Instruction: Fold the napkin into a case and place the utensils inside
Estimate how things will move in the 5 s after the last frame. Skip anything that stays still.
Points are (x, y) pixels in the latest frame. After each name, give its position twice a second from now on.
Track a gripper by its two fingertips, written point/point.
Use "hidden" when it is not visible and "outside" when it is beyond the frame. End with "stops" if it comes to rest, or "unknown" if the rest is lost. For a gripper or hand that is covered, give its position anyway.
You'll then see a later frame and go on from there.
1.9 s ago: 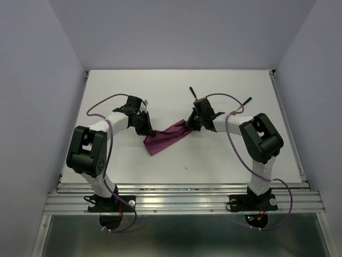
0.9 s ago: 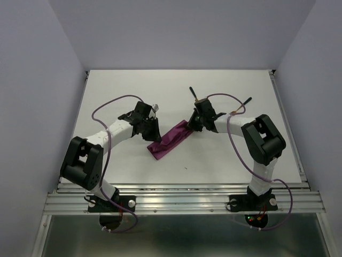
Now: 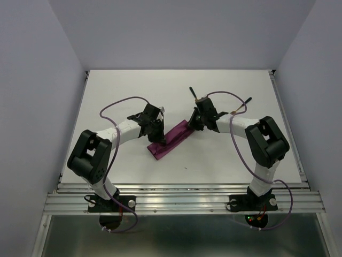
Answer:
robot's left gripper: (165, 142)/(165, 142) (164, 145)/(164, 145) (165, 142)/(165, 142) (161, 145)/(161, 145) (159, 146)/(159, 146) (163, 119)/(170, 119) (170, 119)/(176, 119) (167, 119)/(176, 120) (178, 128)/(187, 131) (186, 132)/(194, 137) (186, 133)/(190, 137)
robot's right gripper: (187, 125)/(187, 125) (186, 121)/(187, 122) (187, 126)/(188, 127) (188, 127)/(189, 128) (189, 127)/(191, 127) (200, 124)/(203, 125) (195, 124)/(198, 125) (190, 126)/(193, 127) (199, 125)/(202, 126) (213, 127)/(216, 129) (213, 127)/(216, 129)

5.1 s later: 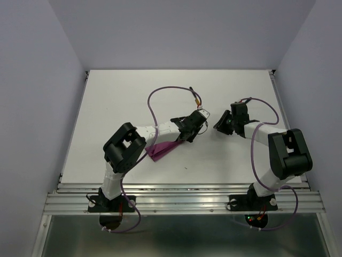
robot's left gripper: (186, 133)/(190, 136) (189, 134)/(189, 134) (186, 133)/(186, 133) (186, 133)/(186, 133) (185, 132)/(185, 132) (184, 130)/(184, 130) (184, 130)/(184, 130) (184, 129)/(184, 129) (182, 132)/(182, 132) (183, 137)/(183, 137) (183, 136)/(183, 136)
robot's right gripper: (213, 127)/(216, 129) (212, 128)/(216, 130) (201, 129)/(204, 130) (189, 129)/(192, 130) (190, 129)/(194, 130) (189, 133)/(193, 133) (184, 131)/(187, 131) (186, 134)/(187, 134) (189, 133)/(189, 133) stops

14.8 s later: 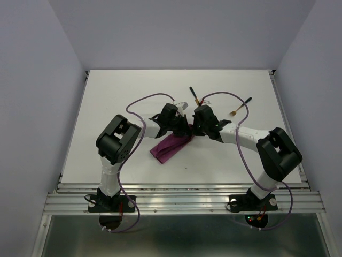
robot's left gripper: (193, 134)/(193, 134) (191, 134)/(191, 134) (187, 131)/(187, 131) (187, 125)/(187, 125) (188, 127)/(188, 127) (190, 129)/(190, 129) (189, 128)/(189, 128) (194, 134)/(194, 134) (195, 133)/(195, 133) (192, 135)/(192, 135) (185, 131)/(185, 131)

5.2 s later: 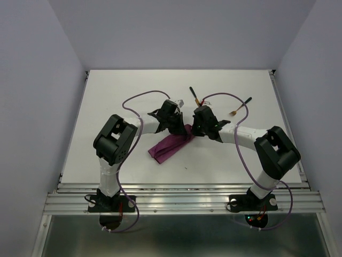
purple cloth napkin: (172, 144) (174, 146) (178, 148) (179, 149) (179, 150) (179, 150) (179, 150) (179, 149) (178, 147) (177, 142) (176, 141)
robot's left gripper: (186, 133)/(186, 133) (189, 134)/(189, 134) (192, 135)/(192, 135) (192, 135)/(192, 135) (189, 134)/(189, 134) (188, 130)/(188, 130) (166, 138)/(166, 138) (162, 151)/(162, 151) (167, 154)/(167, 154) (160, 140)/(161, 140) (168, 143)/(174, 145)
robot's right gripper: (192, 131)/(192, 131) (190, 129)/(190, 129) (190, 129)/(190, 129) (190, 130)/(190, 130) (189, 130)/(191, 130) (187, 123)/(198, 125) (186, 148)/(196, 150) (184, 157)/(187, 157) (183, 153)/(183, 153) (183, 149)/(183, 149) (182, 148)/(182, 148)

